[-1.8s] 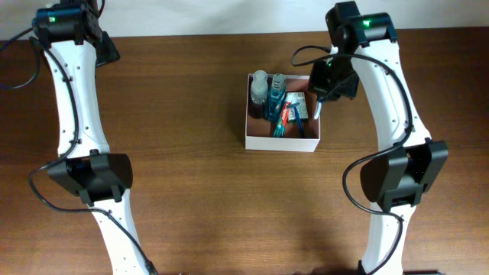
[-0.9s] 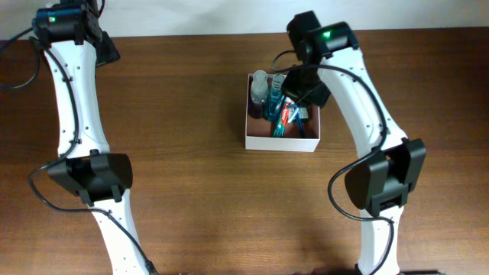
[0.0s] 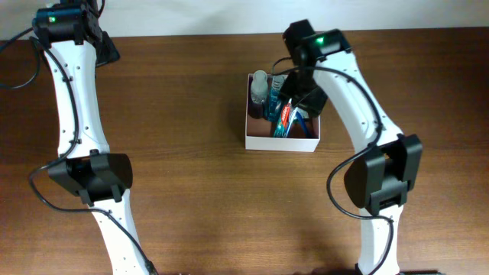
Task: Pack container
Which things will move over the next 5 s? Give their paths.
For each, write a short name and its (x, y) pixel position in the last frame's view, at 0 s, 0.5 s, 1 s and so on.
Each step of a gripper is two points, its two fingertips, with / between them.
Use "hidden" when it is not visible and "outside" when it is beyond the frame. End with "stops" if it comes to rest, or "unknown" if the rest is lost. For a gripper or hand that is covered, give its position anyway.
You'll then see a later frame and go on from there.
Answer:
robot's right gripper: (290, 102)/(310, 112) (360, 67)/(387, 83) (383, 57)/(429, 69) (398, 108)/(452, 118) (387, 116)/(436, 124) (384, 114)/(434, 123) (420, 102)/(480, 112) (397, 135)/(448, 144) (381, 154)/(425, 162) (373, 159)/(417, 165) (362, 158)/(404, 162)

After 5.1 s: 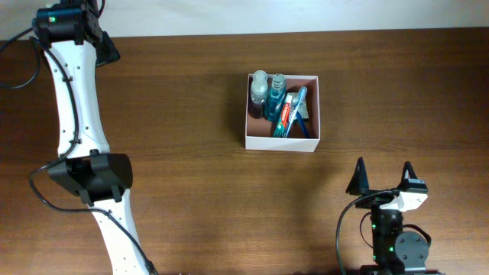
robot's left gripper: (62, 74)/(102, 60) (62, 74)/(102, 60) (62, 74)/(102, 60) (62, 74)/(102, 60) (62, 74)/(102, 60) (62, 74)/(102, 60) (66, 89)/(106, 77) (51, 67)/(95, 49) (46, 89)/(92, 65) (65, 140)/(105, 115) (83, 155)/(130, 146)
robot's right gripper: (361, 159)/(402, 163) (355, 164)/(395, 169) stops

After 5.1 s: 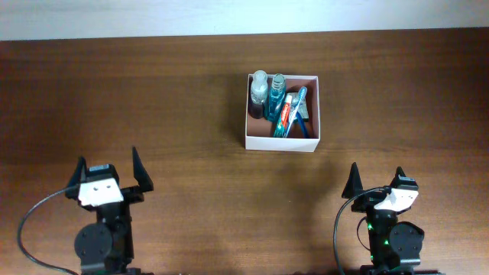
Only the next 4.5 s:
robot's left gripper: (85, 159)/(133, 150) (90, 169)/(137, 161) (90, 171)/(137, 163) (108, 179)/(150, 173) (115, 177)/(157, 175) stops

